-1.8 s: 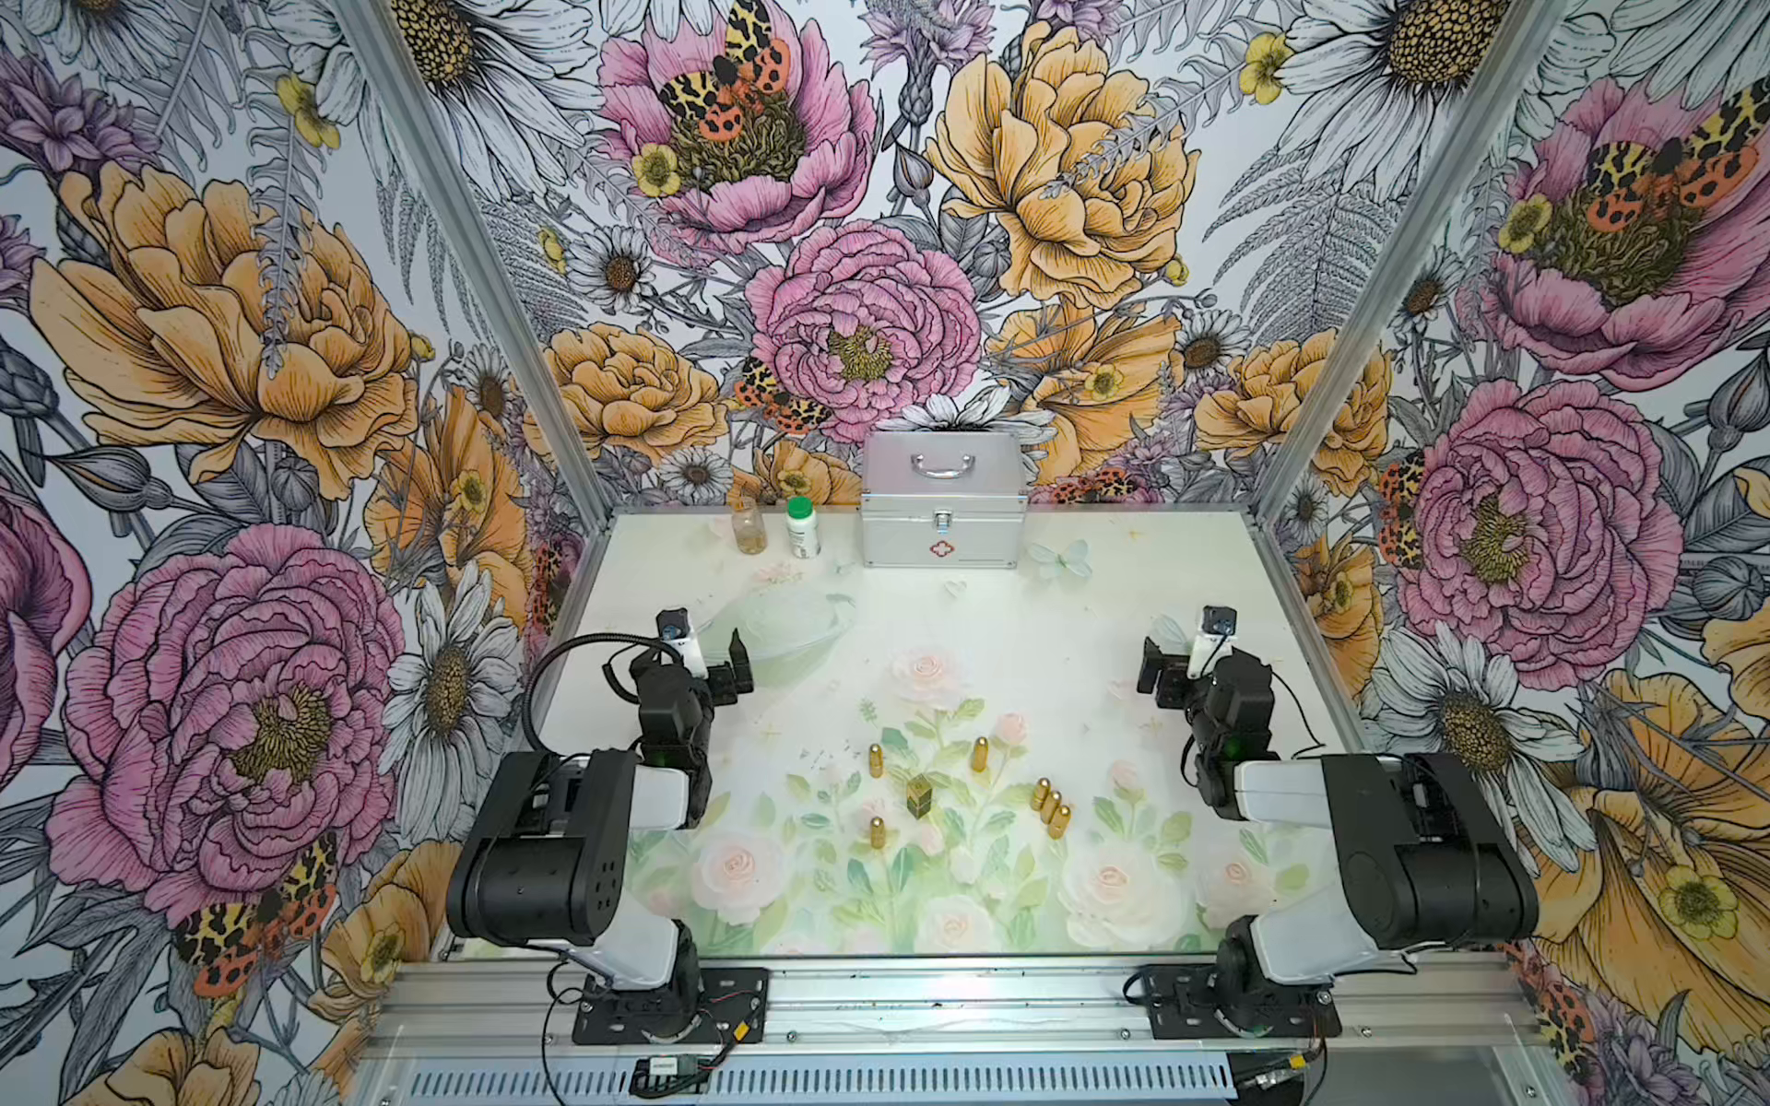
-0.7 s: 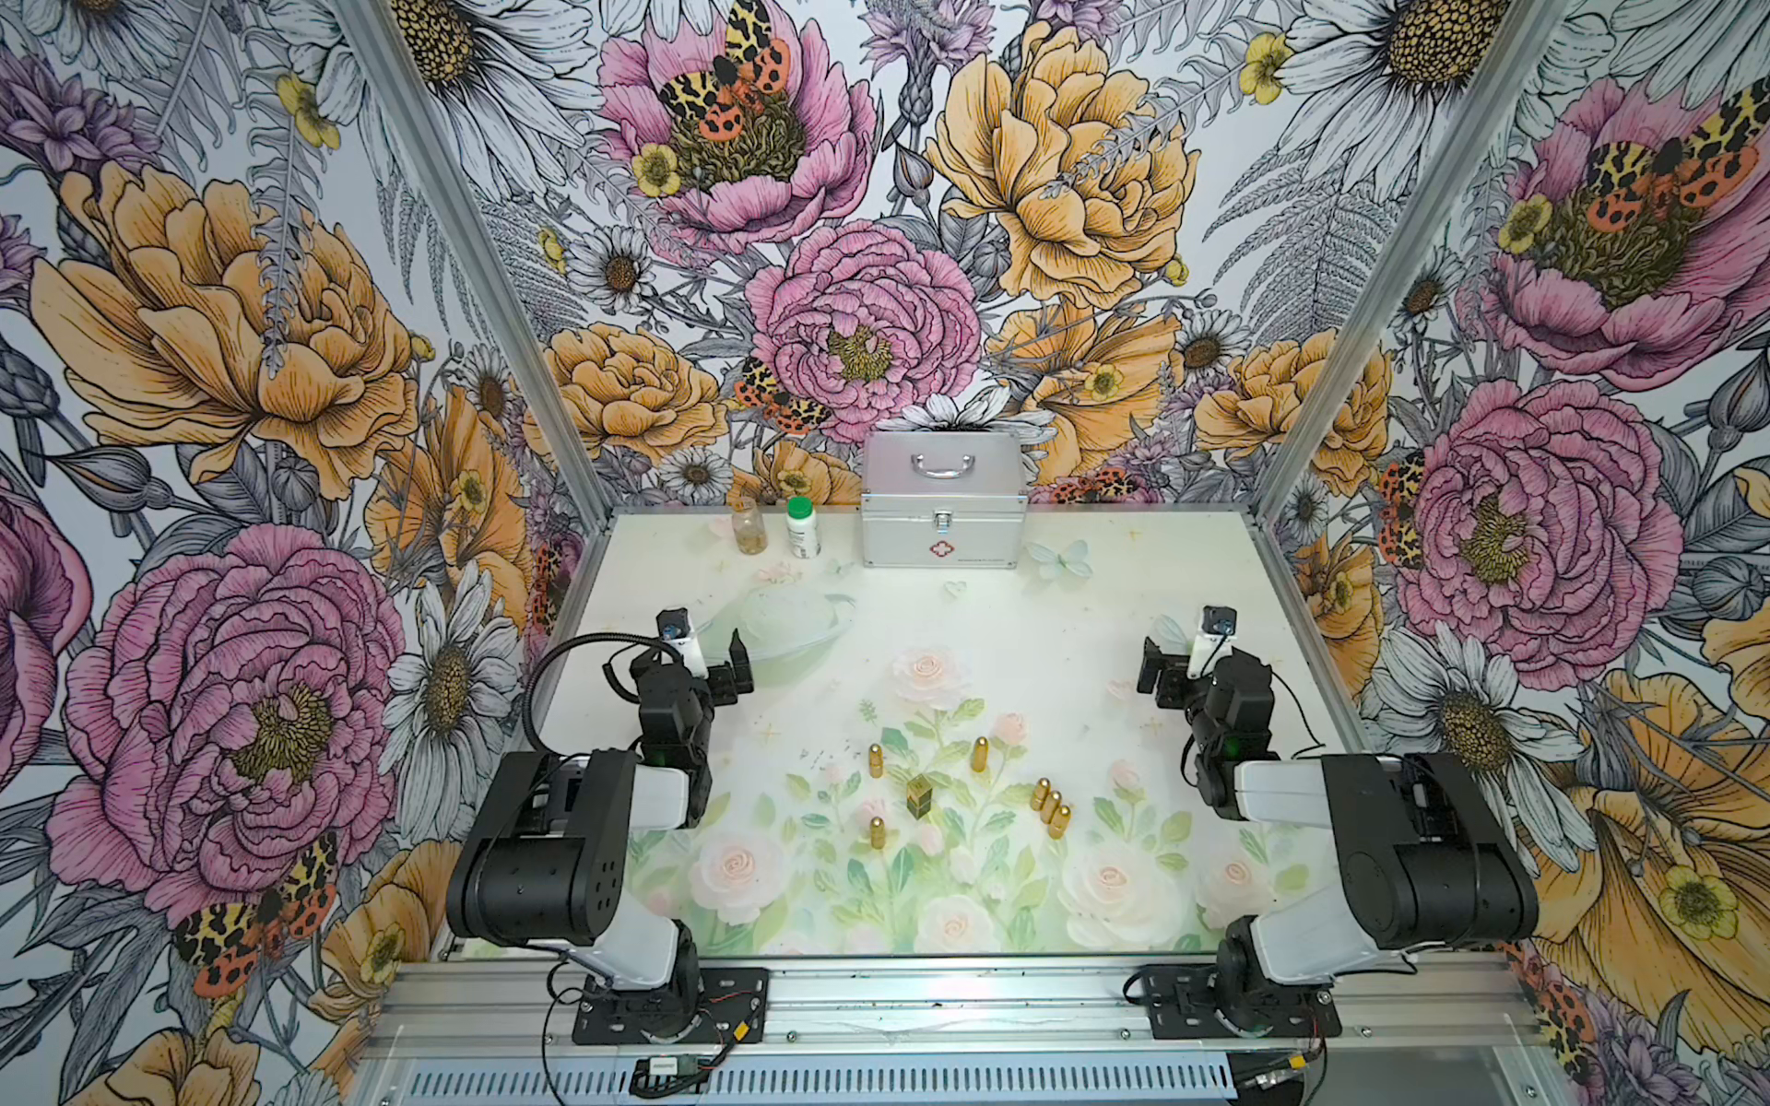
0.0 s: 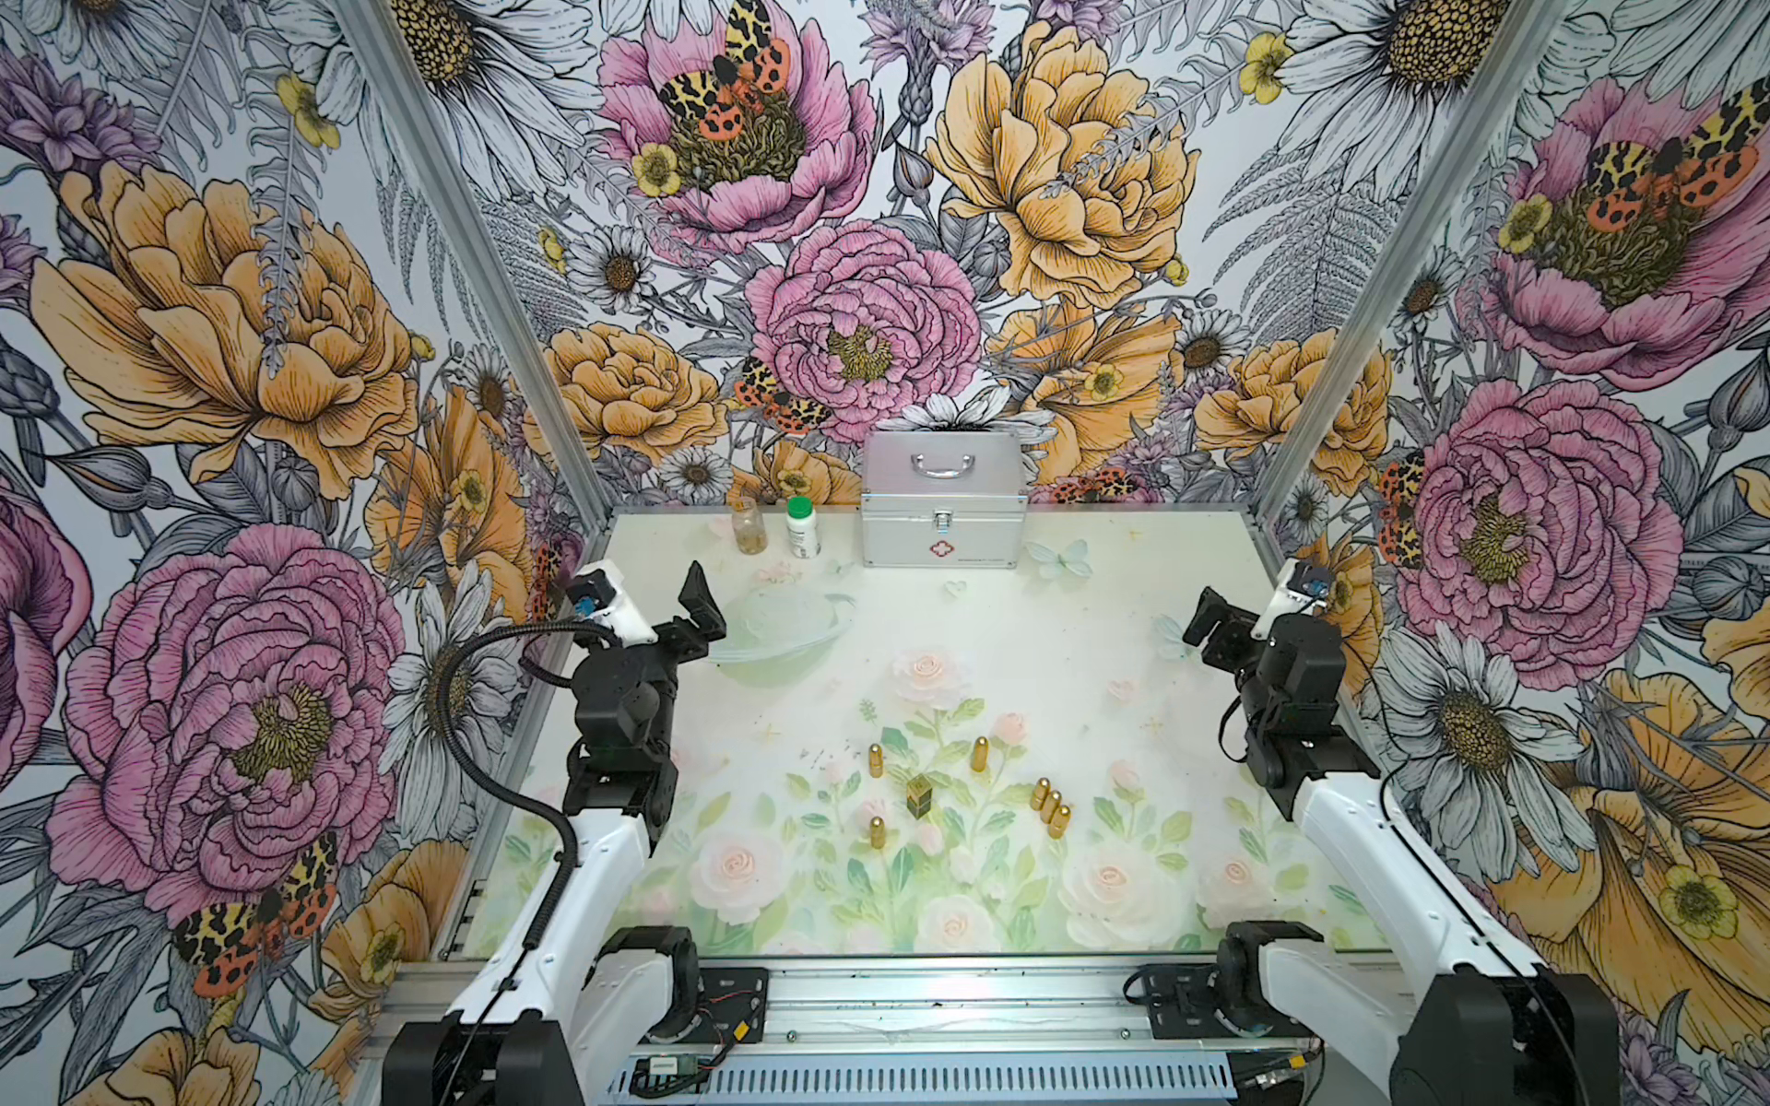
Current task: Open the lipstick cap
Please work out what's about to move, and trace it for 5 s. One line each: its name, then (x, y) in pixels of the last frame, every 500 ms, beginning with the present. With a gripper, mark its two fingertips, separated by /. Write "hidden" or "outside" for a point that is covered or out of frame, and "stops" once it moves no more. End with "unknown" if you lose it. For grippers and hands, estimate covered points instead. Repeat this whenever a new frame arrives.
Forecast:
gold lipstick body: (979, 758) (979, 758) (979, 758) (979, 758) (979, 758) (979, 758) hidden hidden hidden hidden (962, 700)
round gold lipstick cap: (979, 747) (979, 747) (979, 747) hidden hidden hidden hidden hidden hidden hidden (971, 688)
robot's left gripper: (623, 589)/(697, 567) (694, 630)/(761, 608) (812, 695)/(884, 708) (822, 721)/(894, 738) (820, 728)/(891, 743) (820, 728)/(891, 743) (818, 727)/(889, 742) (839, 695)/(909, 723) (938, 705)/(969, 738) (972, 694)/(992, 717) (965, 696)/(980, 713)
robot's right gripper: (1207, 593)/(1279, 620) (1167, 639)/(1231, 668) (1033, 690)/(1094, 690) (965, 751)/(1010, 740) (963, 752)/(993, 745) (969, 754)/(988, 751) (974, 756)/(987, 753) (996, 721)/(1009, 719) (1001, 677)/(1013, 677) (971, 691)/(983, 692) (963, 687)/(974, 689)

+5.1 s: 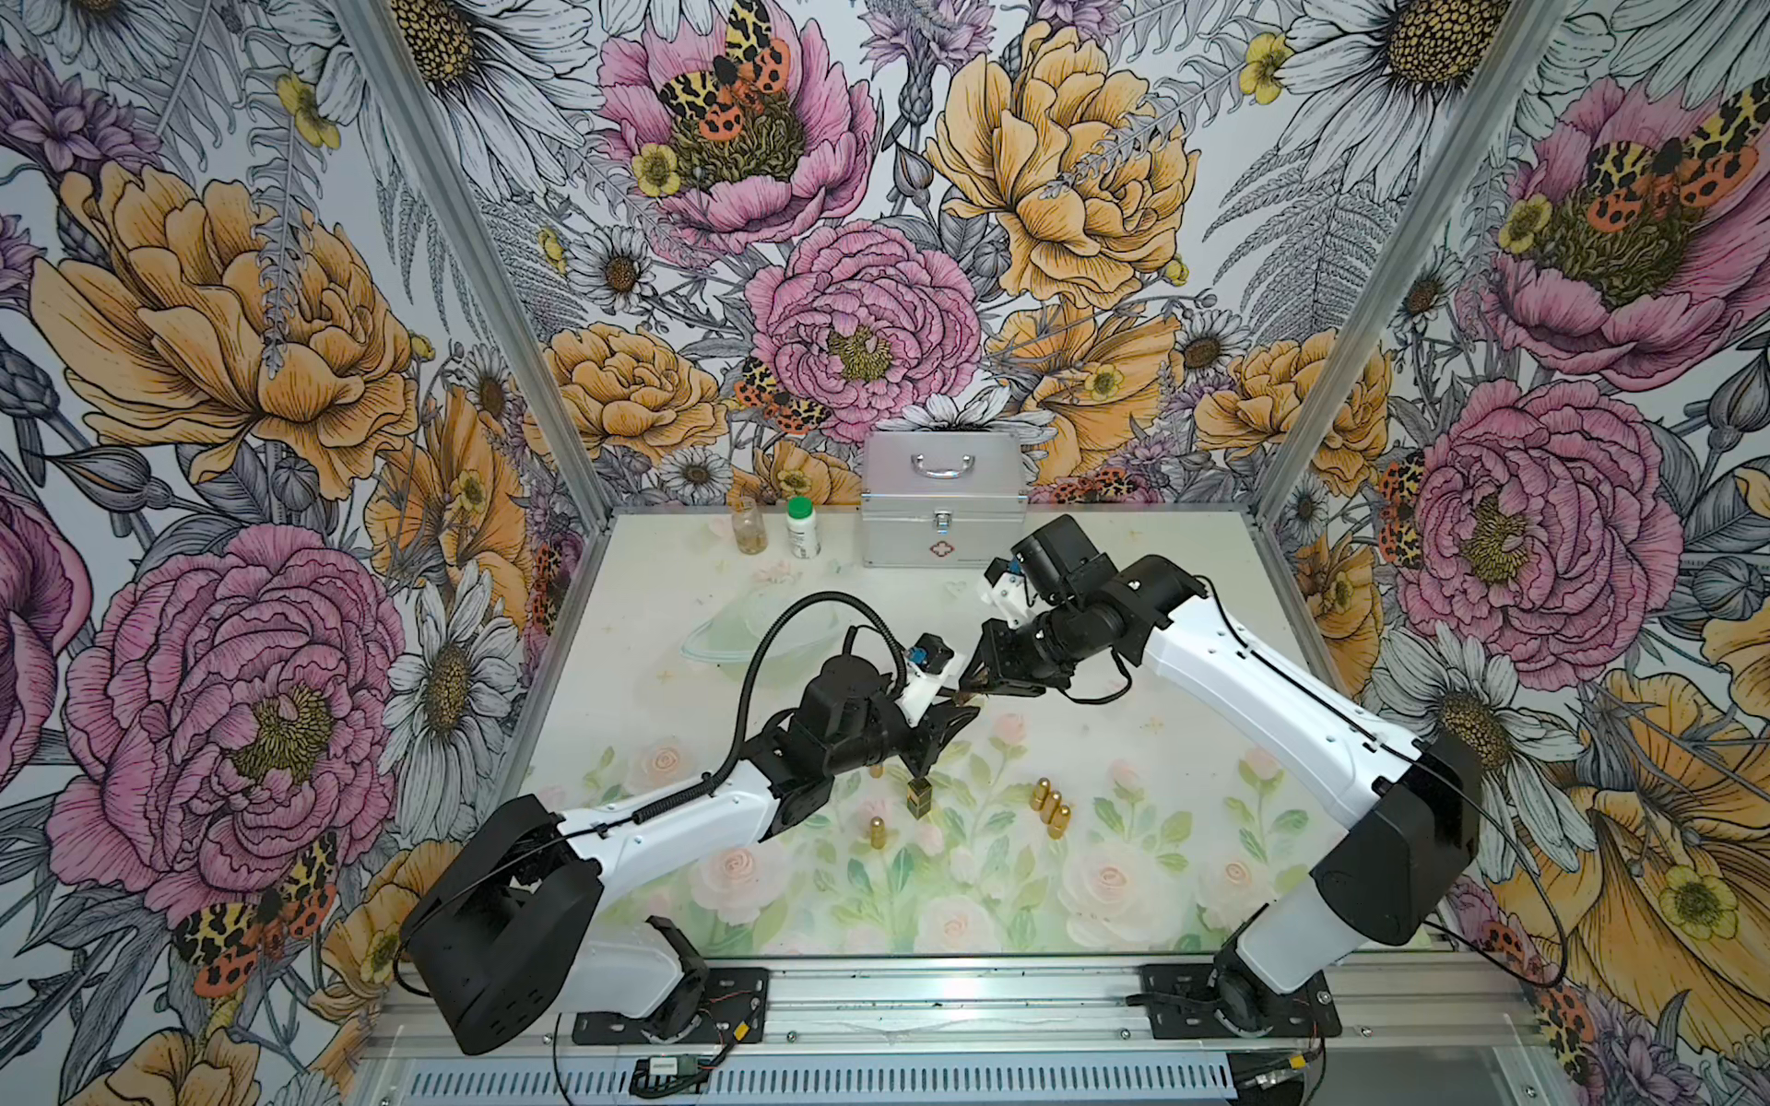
gold lipstick body: (962, 700) (962, 700) (962, 697) (962, 695) (962, 696) (962, 697) (954, 688) (932, 678) (908, 669) stops
robot's left gripper: (965, 698)/(977, 712) (968, 691)/(980, 705) (973, 694)/(981, 705) (966, 700)/(975, 710) (965, 701)/(974, 712) (963, 702)/(972, 712) (954, 688)/(965, 698) (942, 695)/(953, 705) (906, 676)/(917, 683) stops
robot's right gripper: (963, 686)/(974, 687) (961, 687)/(972, 689) (963, 685)/(974, 687) (963, 664)/(985, 666) (962, 670)/(974, 671) (962, 670)/(973, 671) (958, 654)/(968, 656) (970, 623)/(981, 626) (988, 610)/(1000, 611) (967, 645)/(979, 645) (963, 655)/(974, 654)

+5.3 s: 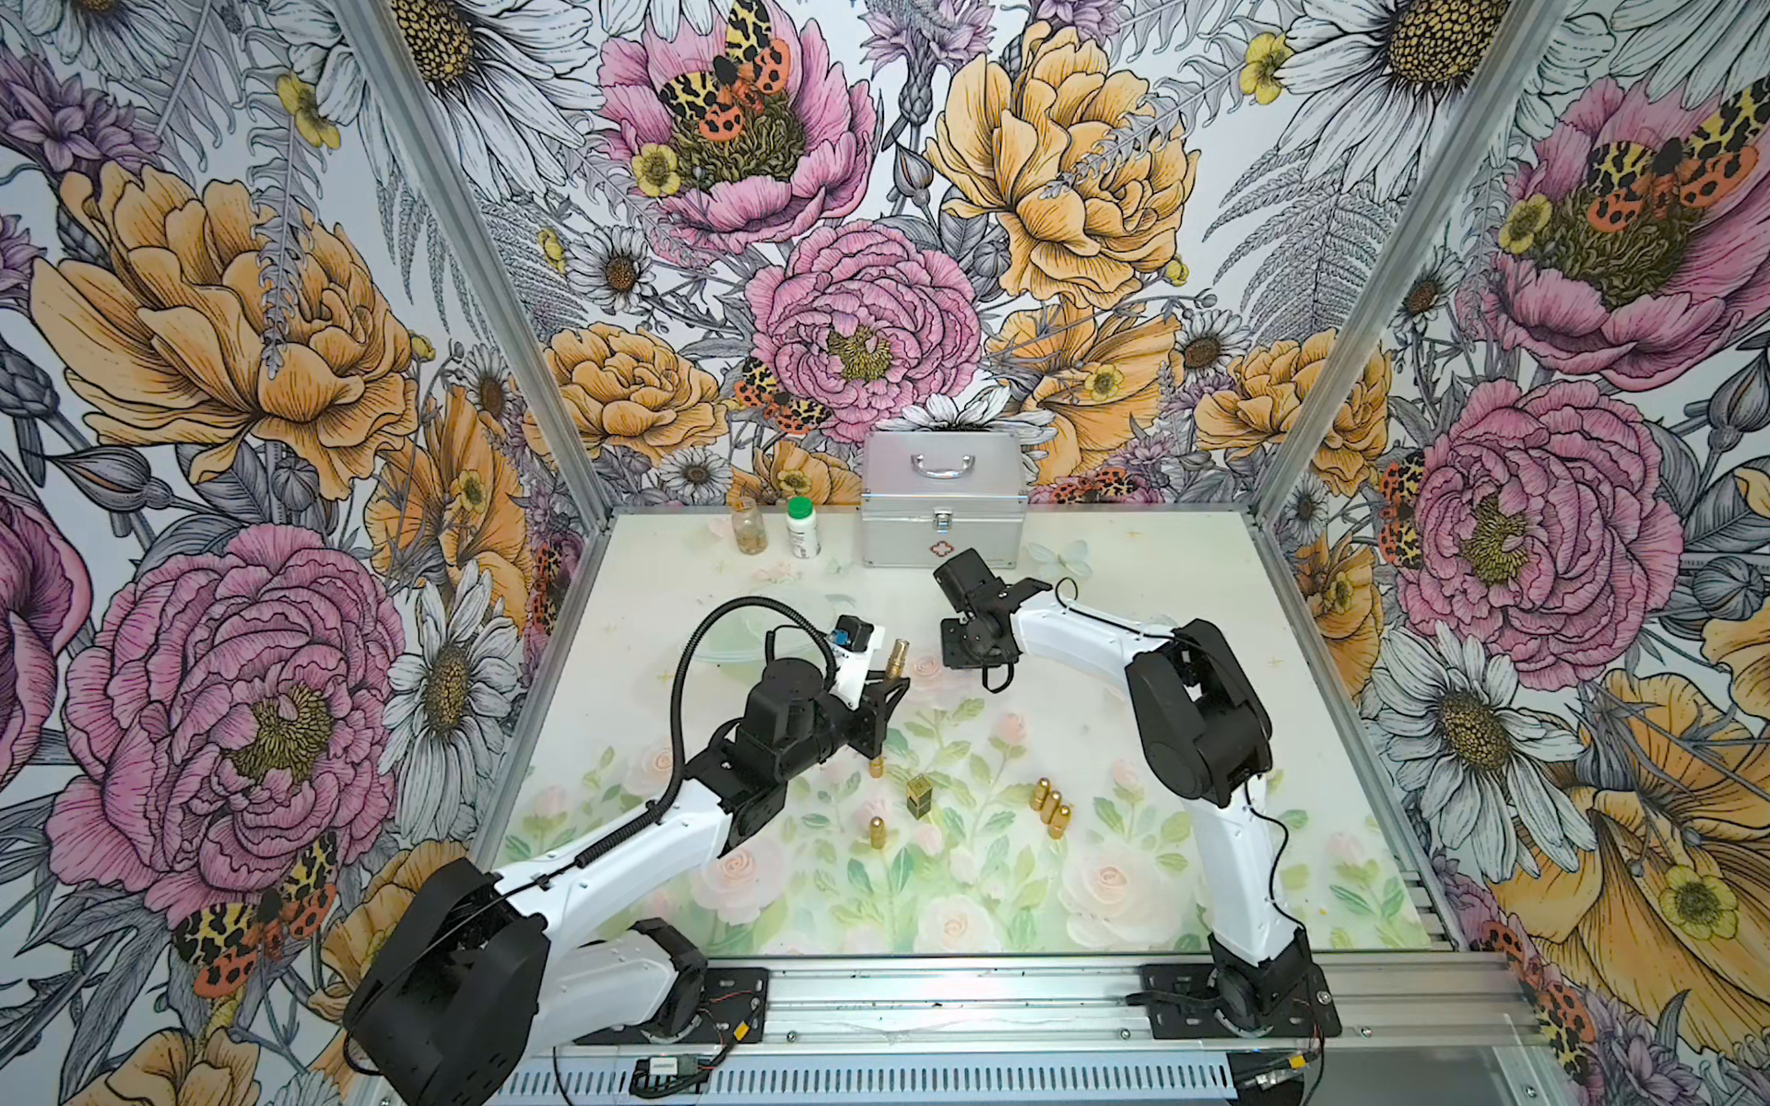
robot's left gripper: (896, 676)/(907, 683) (896, 677)/(907, 684) (896, 678)/(907, 685) (891, 682)/(902, 689) (889, 680)/(900, 687) (911, 673)/(922, 682) (919, 676)/(929, 685) (919, 676)/(930, 685) (917, 673)/(928, 682) (879, 666)/(919, 690) (803, 677)/(870, 687)
robot's right gripper: (960, 652)/(971, 652) (958, 653)/(969, 652) (955, 654)/(968, 653) (951, 656)/(970, 655) (955, 635)/(992, 634) (907, 662)/(943, 661) (902, 665)/(926, 665) (906, 667)/(921, 667) (909, 664)/(920, 664) (931, 633)/(943, 632) (930, 633)/(942, 632)

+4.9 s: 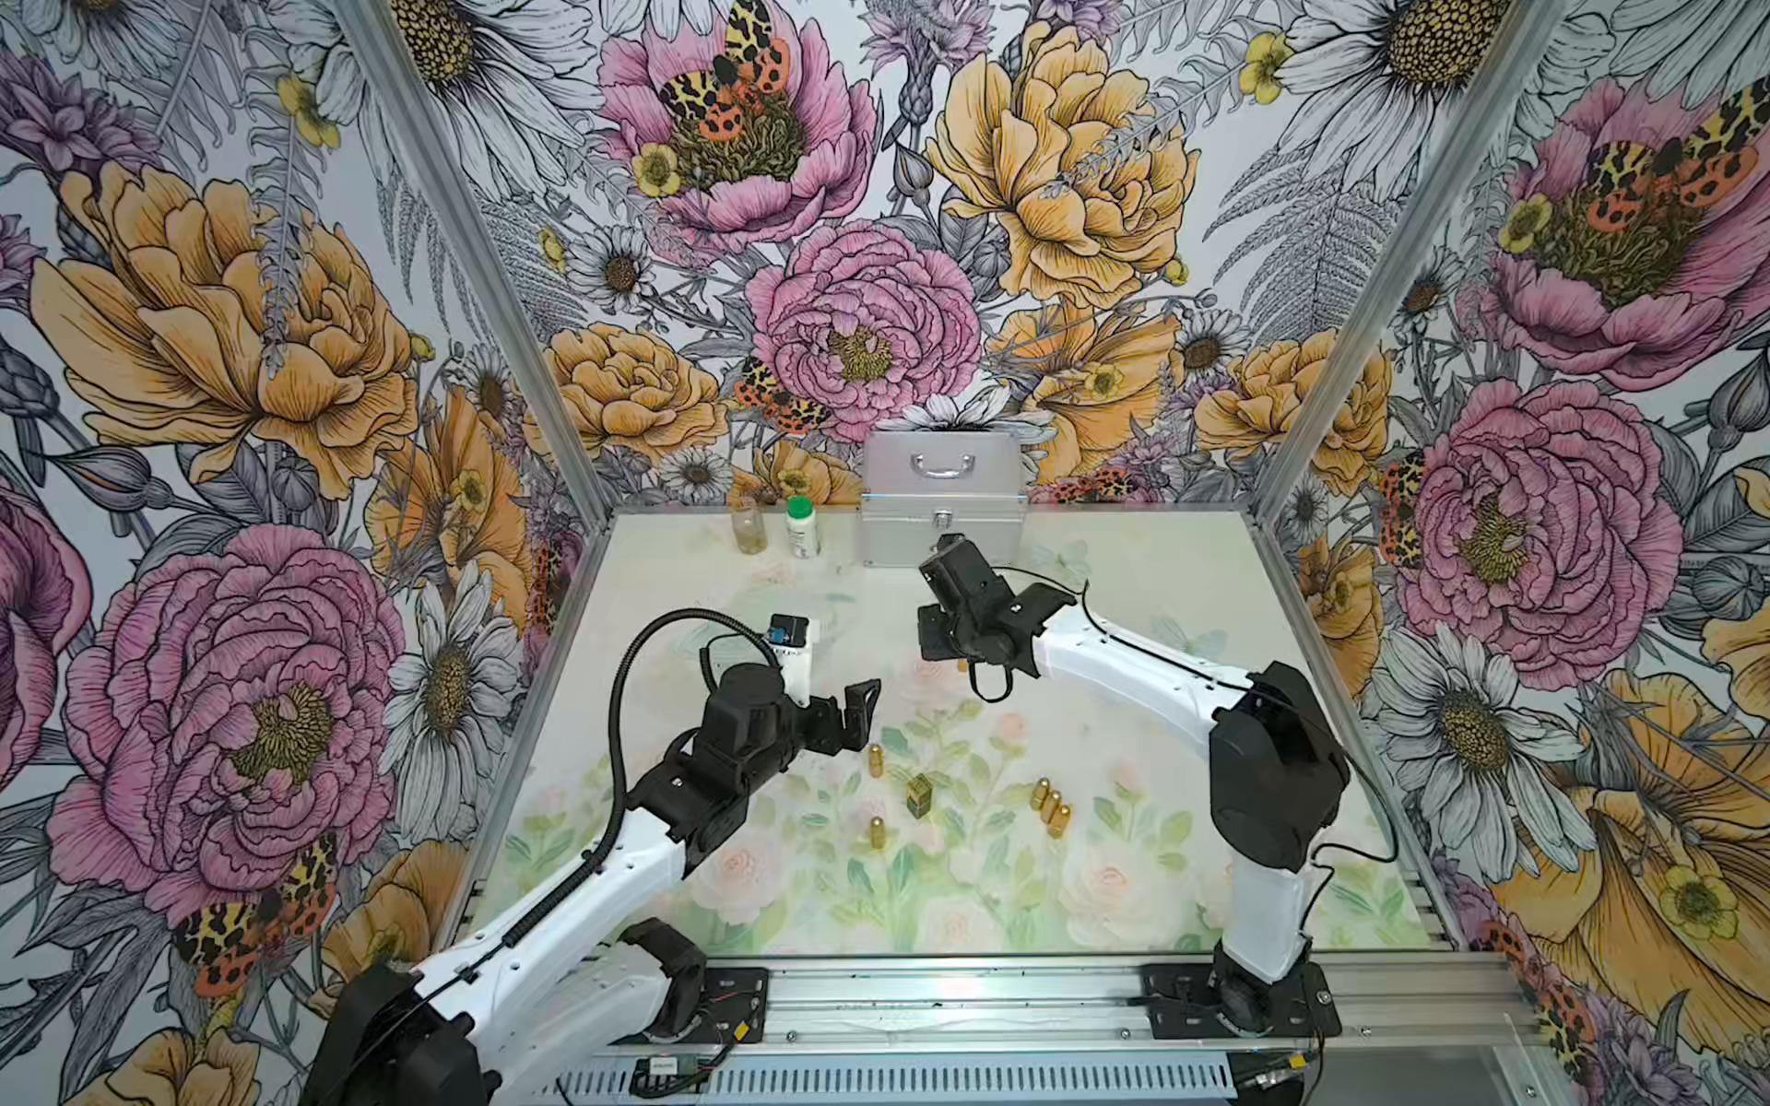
robot's left gripper: (811, 672)/(877, 685) (797, 688)/(864, 693) (798, 688)/(865, 693) (798, 688)/(865, 693) (798, 688)/(865, 693) (802, 682)/(870, 691) (855, 693)/(922, 722) (831, 714)/(902, 736) (800, 731)/(874, 745) (791, 730)/(865, 742) (786, 728)/(860, 737)
robot's right gripper: (931, 629)/(943, 628) (929, 652)/(941, 651) (925, 654)/(936, 652) (923, 652)/(935, 650) (920, 653)/(937, 650) (919, 630)/(944, 627) (985, 644)/(1021, 640) (927, 752)/(967, 742) (899, 792)/(939, 781) (907, 796)/(935, 788) (913, 801)/(931, 795)

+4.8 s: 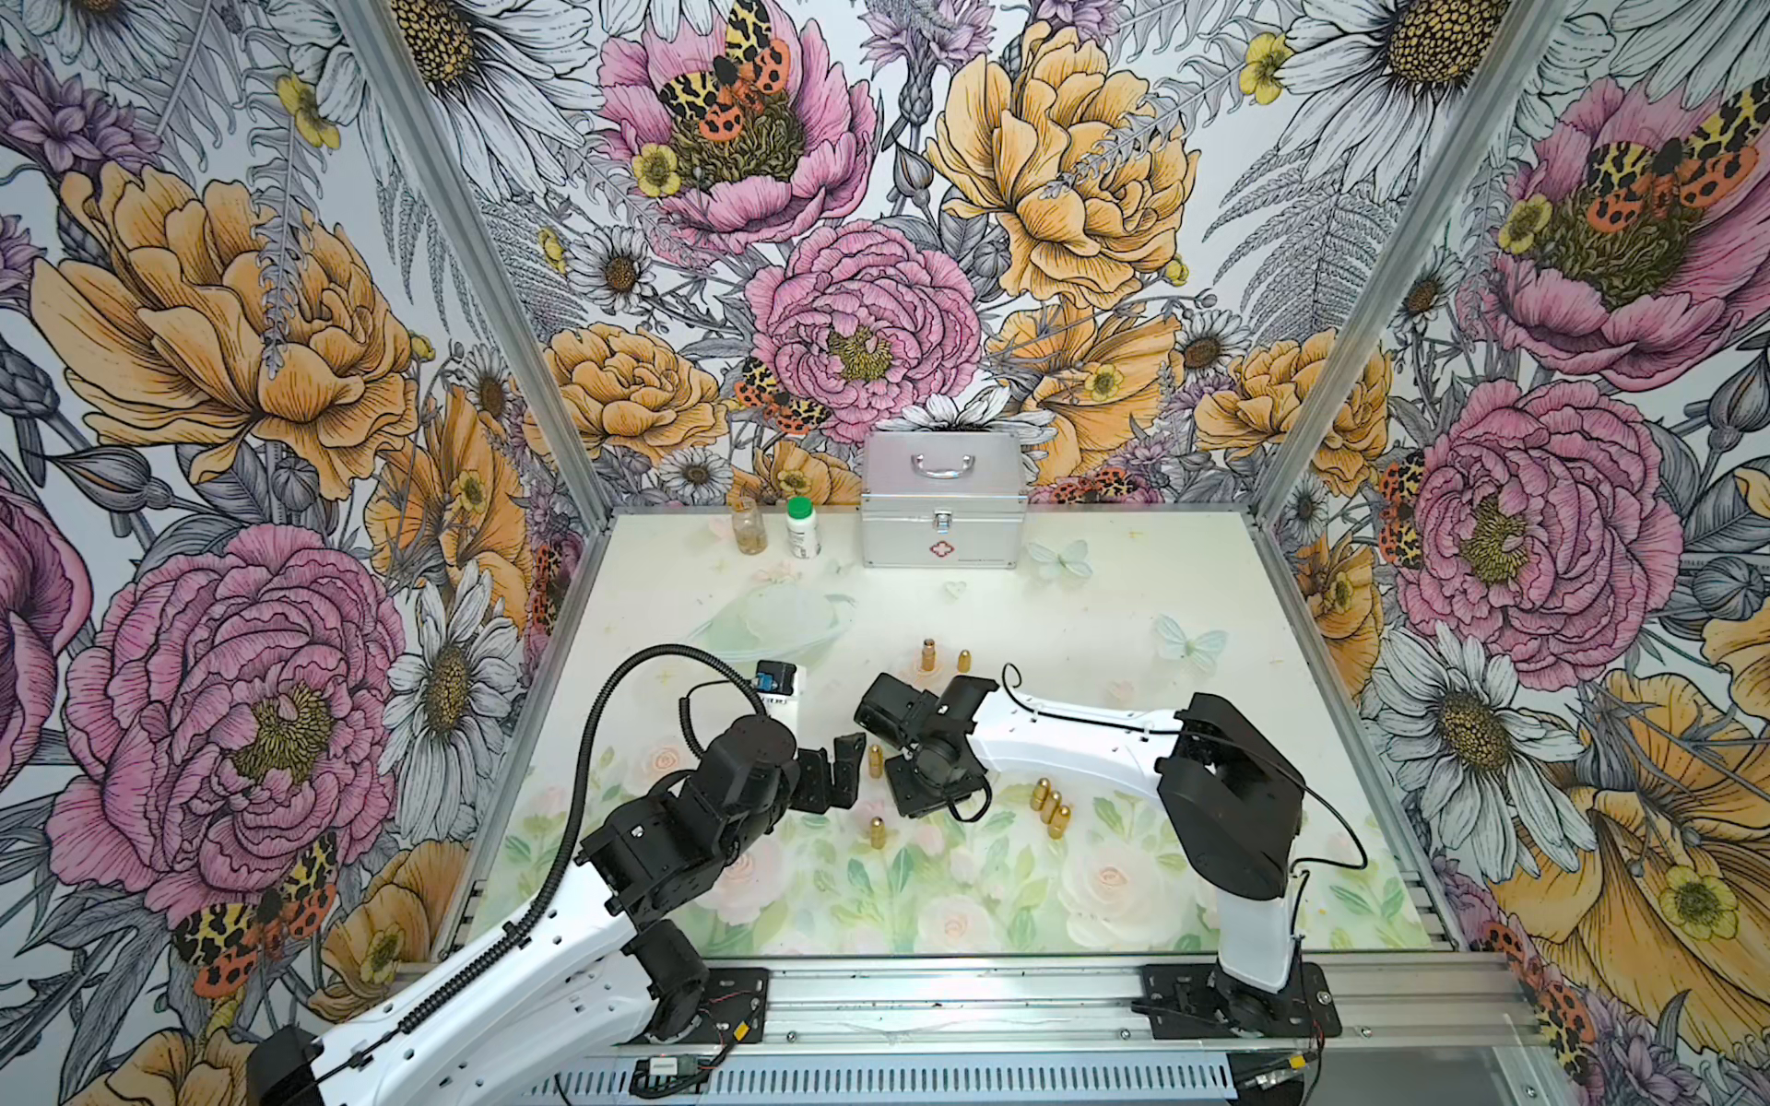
robot's left gripper: (788, 729)/(862, 739) (784, 727)/(858, 736) (800, 699)/(874, 719) (888, 677)/(936, 718) (938, 715)/(964, 748) (956, 712)/(970, 730) (957, 709)/(969, 723) (947, 714)/(958, 727) (945, 713)/(957, 726) stops
robot's right gripper: (911, 801)/(933, 794) (915, 799)/(931, 793) (932, 750)/(948, 747) (967, 707)/(982, 707) (960, 707)/(974, 708) (957, 709)/(970, 710) (954, 698)/(972, 700) (950, 689)/(973, 690) (946, 691)/(959, 691) (945, 690)/(957, 690) (960, 659)/(973, 660)

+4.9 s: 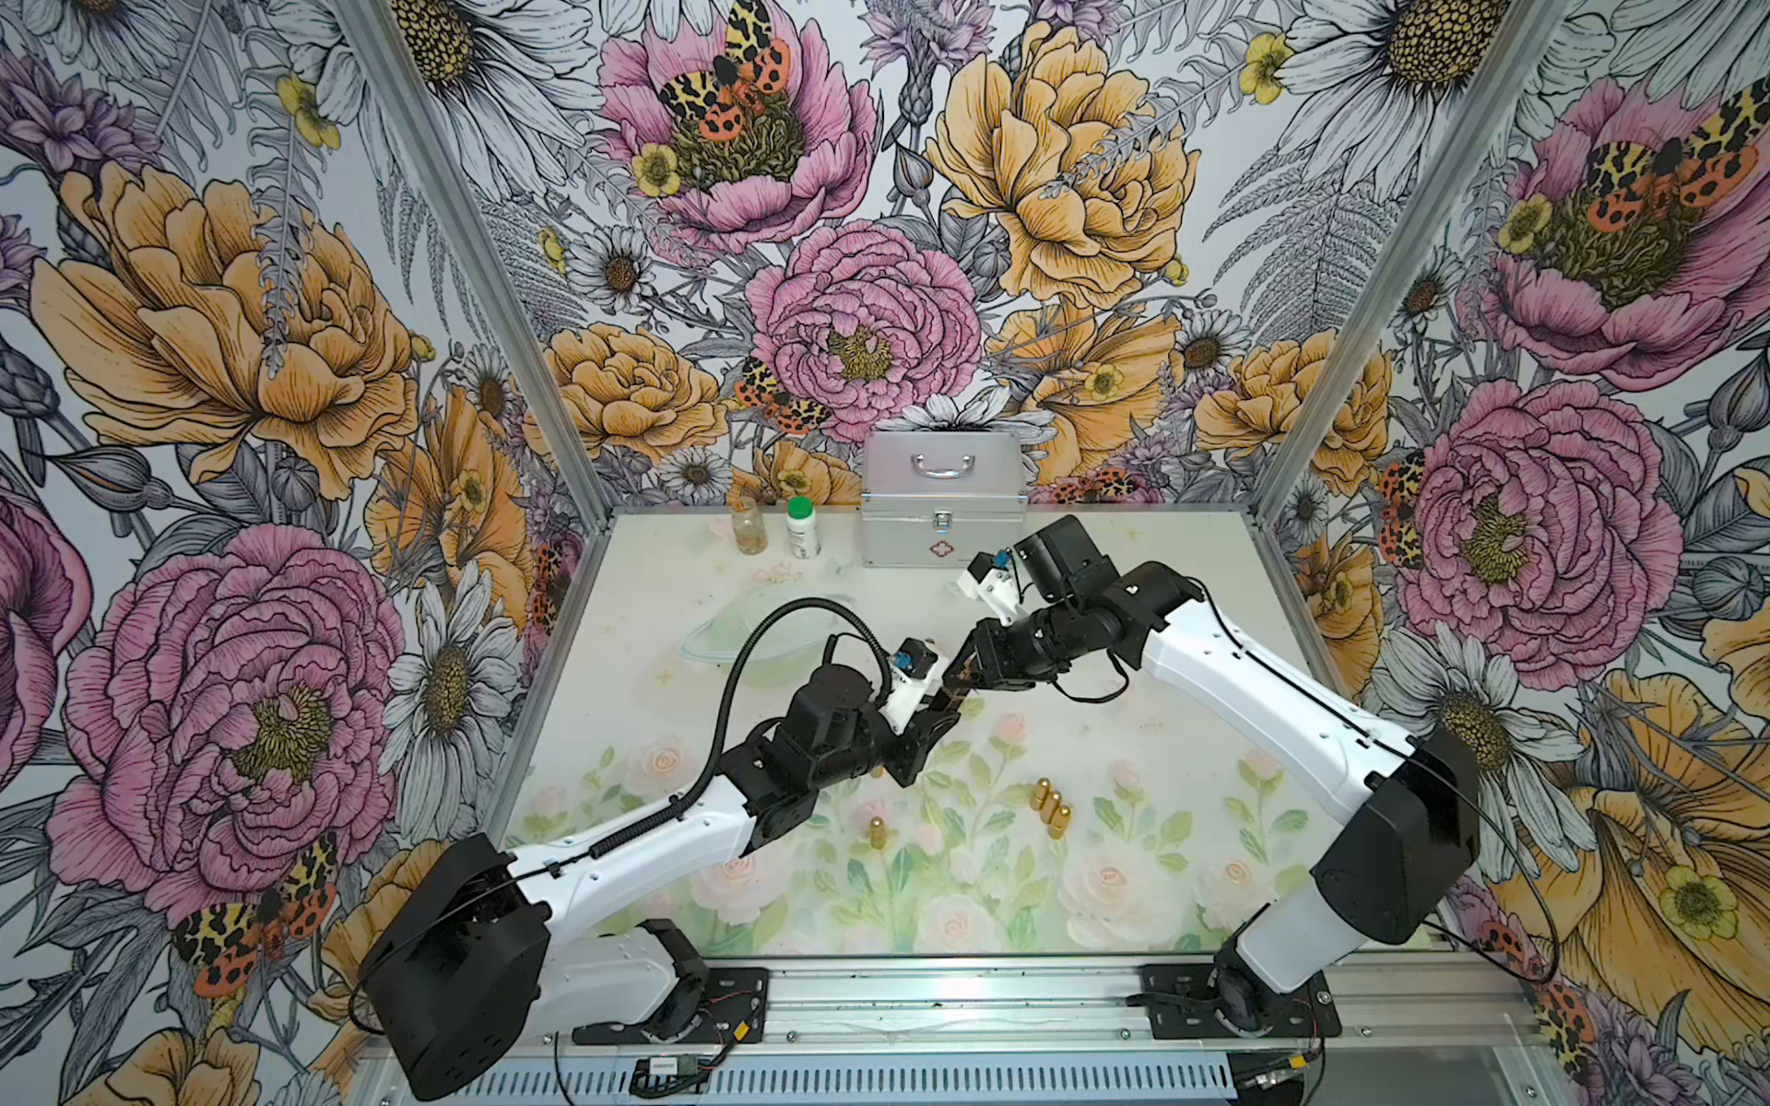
square black lipstick part: (949, 694) (938, 694) (929, 694) hidden hidden hidden hidden (954, 658) (1013, 667) (1053, 663) (1070, 658)
square gold lipstick part: (965, 672) (993, 661) (1015, 654) (1018, 660) (1021, 667) (1023, 671) (1021, 667) (1021, 656) (1090, 642) (1136, 645) (1159, 650)
robot's left gripper: (943, 704)/(955, 717) (924, 700)/(937, 711) (924, 695)/(937, 705) (877, 656)/(892, 660) (851, 671)/(866, 672) (875, 674)/(890, 677) (877, 658)/(892, 661) (923, 647)/(938, 655) (1011, 685)/(1024, 696) (1064, 635)/(1077, 644) (1061, 641)/(1074, 648)
robot's right gripper: (949, 679)/(961, 679) (1002, 631)/(1015, 635) (1014, 639)/(1027, 644) (1023, 647)/(1035, 652) (1024, 654)/(1036, 660) (1023, 655)/(1035, 660) (1012, 655)/(1024, 660) (1009, 644)/(1018, 652) (1102, 622)/(1108, 633) (1154, 632)/(1162, 644) (1174, 637)/(1181, 649)

